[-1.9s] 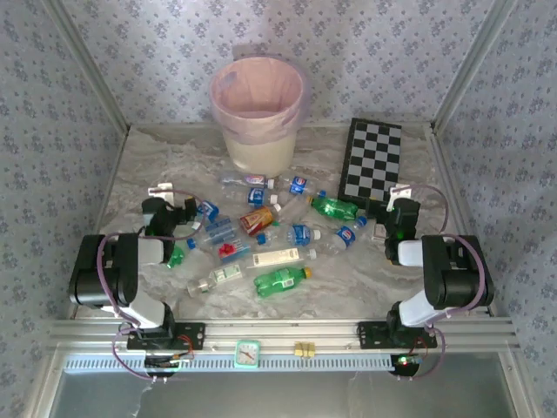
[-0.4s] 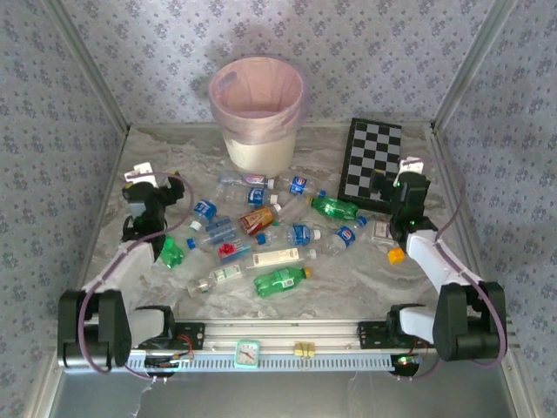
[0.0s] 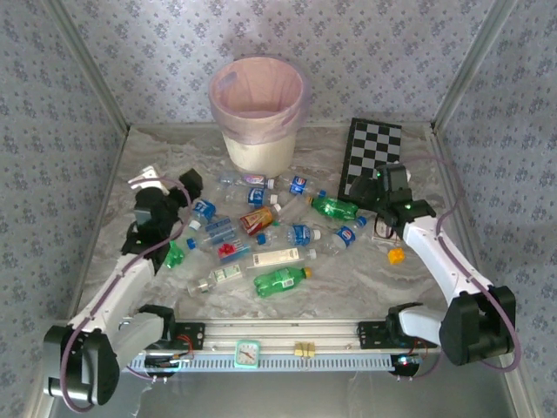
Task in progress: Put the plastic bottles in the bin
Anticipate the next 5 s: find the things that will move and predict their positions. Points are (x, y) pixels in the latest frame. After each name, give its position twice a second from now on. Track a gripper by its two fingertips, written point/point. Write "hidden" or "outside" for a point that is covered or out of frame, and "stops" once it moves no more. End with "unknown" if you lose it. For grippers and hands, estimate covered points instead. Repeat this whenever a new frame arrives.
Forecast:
clear Pepsi bottle with blue cap: (343, 238) (343, 238) (342, 238) (346, 231) (328, 140) (293, 94) (271, 77) hidden hidden hidden hidden
green bottle with yellow cap: (166, 247) (166, 247) (166, 247) (166, 247) (166, 247) (166, 247) (166, 247) (166, 247) (166, 247) (166, 247) (164, 236)
robot's left gripper: (166, 184)/(191, 171) (196, 199)/(220, 187) (192, 200)/(217, 187) (190, 200)/(215, 187) (171, 205)/(193, 187) (168, 205)/(191, 188) (166, 206)/(190, 190) (162, 211)/(186, 194) (138, 239)/(160, 214) (144, 256)/(165, 231) (157, 259)/(180, 239)
robot's right gripper: (359, 187)/(387, 202) (340, 218)/(363, 239) (336, 229)/(351, 246) (340, 227)/(351, 238) (328, 139)/(340, 146) (268, 62)/(280, 65) (252, 78)/(272, 80) (247, 73)/(276, 72) (287, 104)/(321, 103) (322, 152)/(356, 155) (326, 161)/(359, 164)

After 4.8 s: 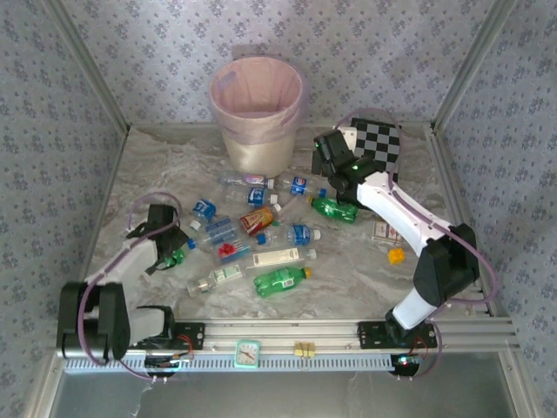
green bottle with yellow cap: (166, 247) (161, 220) (157, 192) (177, 125) (216, 83) (256, 77) hidden hidden hidden hidden hidden
robot's left gripper: (153, 262)/(175, 239) (159, 257)/(175, 242) (154, 225)/(167, 213) (168, 130)/(183, 120) (220, 65)/(236, 62) (251, 81)/(266, 79) (249, 92)/(273, 88) (239, 84)/(269, 86) (206, 160)/(236, 159) (202, 187)/(229, 178) (204, 187)/(230, 177)
robot's right gripper: (325, 159)/(358, 162) (326, 161)/(359, 164) (325, 162)/(357, 166) (319, 171)/(351, 173) (320, 185)/(351, 187) (319, 185)/(351, 186) (319, 187)/(350, 188) (316, 199)/(347, 194) (319, 207)/(347, 198) (320, 214)/(344, 206) (320, 220)/(343, 213)

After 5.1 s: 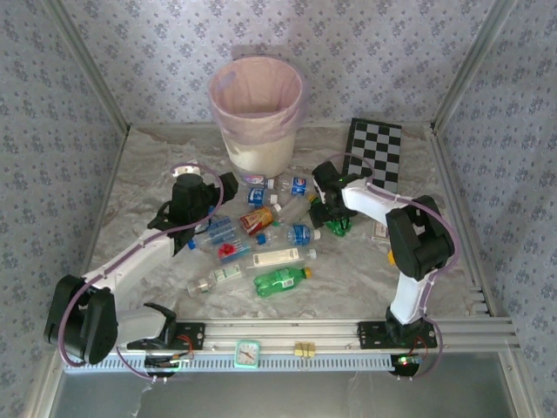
green bottle with yellow cap: (330, 217) (326, 191) (322, 166) (300, 110) (268, 76) hidden hidden hidden hidden hidden hidden
blue-label bottle with white cap: (207, 207) (207, 207) (207, 207) (207, 207) (207, 207) (207, 207) (207, 207) (207, 207) (207, 208) (207, 208) (199, 194)
robot's left gripper: (203, 187)/(230, 177) (204, 190)/(230, 179) (200, 191)/(227, 179) (174, 205)/(200, 189) (172, 207)/(198, 193) (176, 207)/(202, 194) (176, 207)/(203, 194) (177, 202)/(204, 190) (189, 205)/(215, 195) (193, 212)/(219, 202) (195, 215)/(215, 208)
robot's right gripper: (320, 221)/(342, 214) (322, 222)/(338, 216) (320, 191)/(336, 187) (294, 109)/(310, 106) (255, 75)/(270, 72) (241, 84)/(264, 79) (236, 85)/(265, 77) (256, 101)/(288, 92) (285, 166)/(316, 160) (286, 168)/(316, 164) (287, 169)/(317, 165)

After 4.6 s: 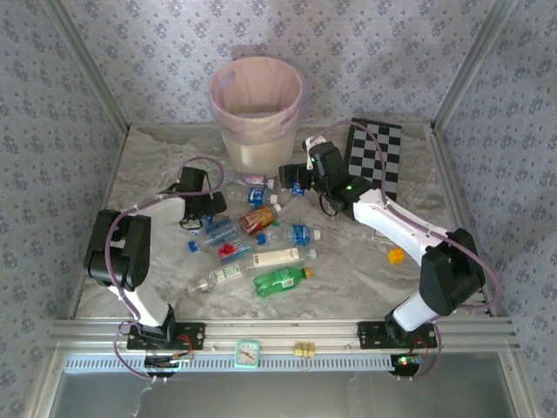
blue-label bottle with white cap: (207, 208) (197, 191) (187, 174) (177, 157) (214, 110) (254, 61) hidden hidden hidden hidden hidden
robot's left gripper: (193, 215)/(219, 205) (195, 214)/(213, 208) (184, 201)/(201, 194) (172, 159)/(188, 151) (205, 77)/(223, 75) (250, 60)/(266, 61) (250, 81)/(273, 83) (252, 82)/(278, 85) (221, 107)/(253, 110) (207, 152)/(238, 150) (208, 186)/(237, 181)
robot's right gripper: (286, 169)/(316, 165) (287, 169)/(317, 165) (287, 169)/(318, 165) (293, 180)/(324, 176) (298, 187)/(329, 183) (305, 188)/(336, 185) (309, 189)/(340, 187) (311, 188)/(342, 186) (292, 192)/(320, 184) (289, 188)/(314, 177) (287, 188)/(310, 176)

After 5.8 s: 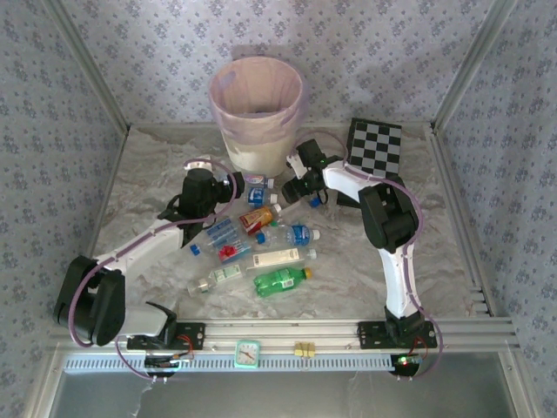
clear Pepsi bottle with blue cap: (299, 185) (299, 185) (314, 170) (320, 128) (296, 88) (266, 73) hidden hidden hidden hidden hidden
robot's left gripper: (208, 181)/(236, 175) (208, 182)/(236, 175) (204, 183)/(232, 175) (192, 196)/(217, 182) (188, 196)/(213, 184) (185, 200)/(212, 189) (184, 200)/(212, 190) (186, 201)/(213, 191) (192, 202)/(219, 192) (207, 189)/(233, 181) (214, 204)/(239, 192)
robot's right gripper: (290, 195)/(310, 184) (294, 193)/(306, 186) (309, 179)/(322, 176) (317, 137)/(330, 135) (283, 78)/(297, 74) (258, 72)/(270, 70) (245, 87)/(268, 82) (243, 90)/(271, 81) (265, 127)/(295, 115) (290, 174)/(320, 167) (292, 177)/(322, 172)

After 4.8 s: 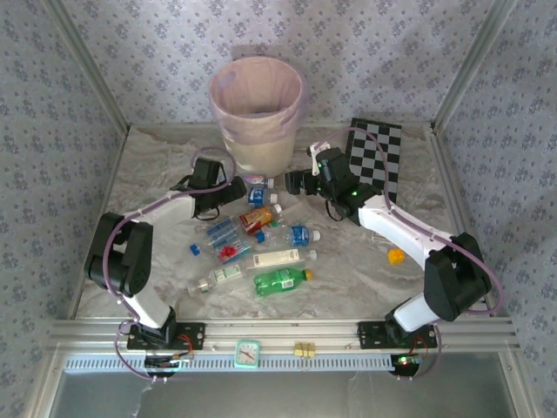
clear water bottle with blue cap: (217, 235) (217, 235) (218, 239) (218, 239) (214, 231) (207, 218) (206, 180) (222, 115) (241, 85) hidden hidden
robot's left gripper: (215, 200)/(239, 188) (204, 217)/(232, 208) (207, 238)/(237, 232) (200, 243)/(230, 238) (201, 242)/(225, 239) (201, 229)/(217, 226) (193, 179)/(209, 174) (215, 99)/(232, 99) (244, 73)/(261, 75) (257, 82)/(275, 84) (252, 85)/(277, 87)
robot's right gripper: (291, 175)/(321, 170) (295, 182)/(324, 177) (294, 181)/(324, 176) (294, 181)/(324, 177) (294, 181)/(324, 177) (294, 181)/(324, 177) (294, 182)/(324, 178) (299, 186)/(329, 182) (306, 189)/(337, 186) (310, 189)/(341, 186) (310, 188)/(341, 186)

